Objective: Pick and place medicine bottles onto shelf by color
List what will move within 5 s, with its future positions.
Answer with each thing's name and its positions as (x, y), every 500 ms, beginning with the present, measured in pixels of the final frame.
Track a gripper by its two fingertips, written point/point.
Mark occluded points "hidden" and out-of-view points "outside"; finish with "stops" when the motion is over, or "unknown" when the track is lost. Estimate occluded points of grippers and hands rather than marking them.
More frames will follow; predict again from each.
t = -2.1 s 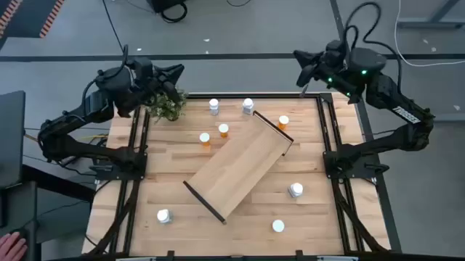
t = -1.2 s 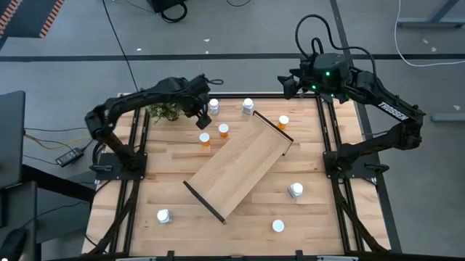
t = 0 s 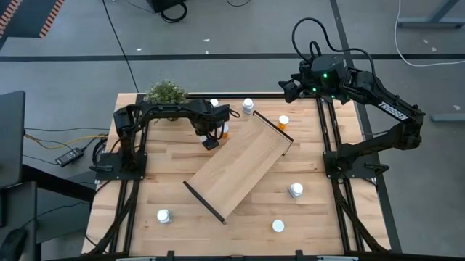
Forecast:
orange pill bottle with white cap: (204, 141) (204, 140) (202, 140) (201, 141) (201, 141) (201, 141) (201, 141) (201, 141) (202, 143) (205, 150) (206, 152)
robot's left gripper: (201, 132)/(208, 144) (204, 134)/(208, 141) (200, 132)/(204, 140) (204, 127)/(207, 136) (199, 130)/(206, 144) (197, 134)/(205, 147) (197, 136)/(203, 146) (196, 137)/(200, 144) (198, 130)/(202, 138) (213, 125)/(216, 136) (224, 117)/(228, 130)
robot's right gripper: (279, 83)/(291, 76) (279, 83)/(291, 76) (279, 83)/(291, 76) (277, 89)/(287, 84) (281, 98)/(291, 91) (281, 99)/(291, 91) (280, 98)/(291, 91) (280, 98)/(291, 91) (282, 102)/(292, 94) (285, 108)/(294, 99) (284, 107)/(295, 101)

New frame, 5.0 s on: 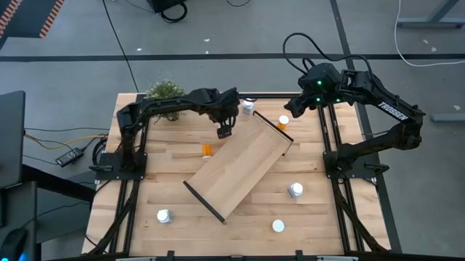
orange pill bottle with white cap: hidden hidden hidden hidden hidden hidden (206, 138) (204, 168) hidden hidden hidden
robot's left gripper: (224, 117)/(228, 130) (224, 123)/(225, 137) (222, 123)/(224, 135) (224, 125)/(224, 133) (220, 123)/(221, 131) (210, 119)/(212, 128) (200, 132)/(204, 141) (199, 161)/(202, 172) (197, 174)/(200, 186) (198, 172)/(202, 185) (201, 168)/(206, 187)
robot's right gripper: (284, 107)/(295, 101) (283, 107)/(294, 103) (283, 107)/(294, 103) (283, 107)/(294, 103) (283, 107)/(294, 103) (283, 108)/(294, 102) (284, 109)/(294, 102) (283, 116)/(292, 107) (282, 123)/(290, 112) (282, 126)/(290, 115) (292, 132)/(300, 121)

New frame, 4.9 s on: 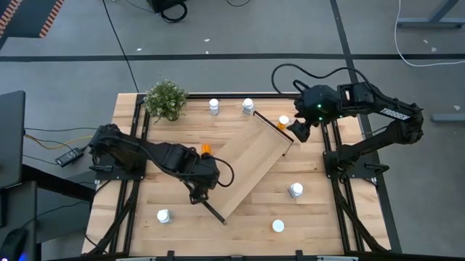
white medicine bottle: (295, 190) (295, 190) (295, 190) (297, 189) (299, 189) (299, 188) (298, 188) (293, 180) (275, 148) (259, 127) (257, 127)
robot's left gripper: (199, 170)/(204, 188) (209, 152)/(215, 172) (212, 143)/(218, 163) (206, 147)/(212, 167) (204, 147)/(211, 167) (204, 148)/(210, 168) (202, 148)/(209, 168) (201, 149)/(207, 166) (202, 148)/(206, 163) stops
robot's right gripper: (287, 129)/(295, 117) (301, 167)/(310, 157) (294, 191)/(305, 182) (290, 190)/(302, 182) (291, 189)/(302, 180) (297, 190)/(306, 179) (300, 189)/(305, 183) (295, 183)/(301, 177) (275, 147)/(280, 140) (257, 127)/(262, 120) (258, 128)/(263, 122)

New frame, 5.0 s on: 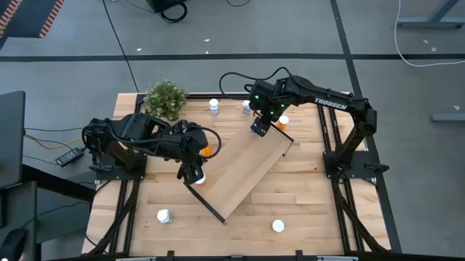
robot's left gripper: (203, 149)/(206, 161) (203, 150)/(206, 161) (203, 150)/(206, 161) (211, 148)/(214, 157) (214, 146)/(218, 155) stops
robot's right gripper: (258, 128)/(263, 122) (257, 129)/(264, 120) (258, 113)/(267, 104) (279, 101)/(290, 96) (278, 117)/(289, 109) (278, 123)/(291, 117) (279, 121)/(293, 114) (276, 120)/(289, 114) (277, 123)/(291, 120) (277, 126)/(289, 124) (278, 125)/(286, 123)

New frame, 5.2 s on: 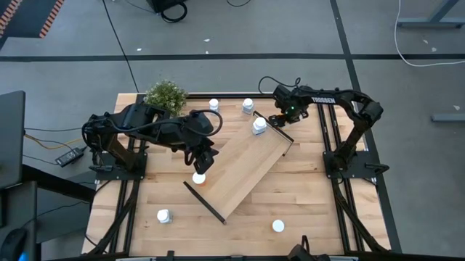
orange pill bottle with white cap: (284, 120) (289, 113) (286, 108) (278, 116) (265, 131) (256, 137) (255, 135) (254, 134) (253, 129) (253, 115) (253, 105)
robot's left gripper: (214, 144)/(218, 153) (215, 139)/(218, 148) (216, 125)/(219, 135) (236, 109)/(236, 126) (249, 116)/(241, 143) (258, 123)/(250, 147) (261, 127)/(252, 149) (256, 125)/(252, 139) (255, 122)/(251, 135) (249, 107)/(250, 120) (250, 99)/(253, 112)
robot's right gripper: (280, 127)/(287, 124) (288, 117)/(295, 113) (281, 111)/(289, 109) (273, 125)/(277, 122) (262, 143)/(263, 138) (257, 149)/(257, 144) (255, 145)/(254, 140) (255, 143)/(255, 138) (253, 139)/(253, 132) (259, 114)/(260, 106) (258, 105)/(259, 99)

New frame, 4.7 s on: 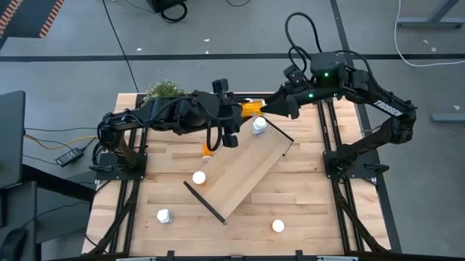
orange pill bottle with white cap: (253, 108) (254, 102) (254, 102) (254, 102) (255, 100) (257, 99) (264, 110) (273, 132) (274, 140) stops
robot's left gripper: (249, 101)/(251, 115) (251, 95)/(255, 109) (251, 95)/(255, 109) (251, 95)/(255, 109) (251, 94)/(255, 109) (244, 87)/(248, 104) (218, 97)/(222, 114) (215, 97)/(219, 112) (214, 97)/(219, 112) (207, 97)/(211, 111) (201, 95)/(205, 108)
robot's right gripper: (260, 109)/(261, 102) (258, 106)/(259, 99) (257, 103)/(257, 97) (257, 102)/(257, 98) (257, 102)/(257, 98) (257, 101)/(258, 97) (265, 109)/(269, 105) (279, 139)/(286, 135) (271, 145)/(279, 140) (271, 140)/(279, 134) (273, 141)/(280, 135)

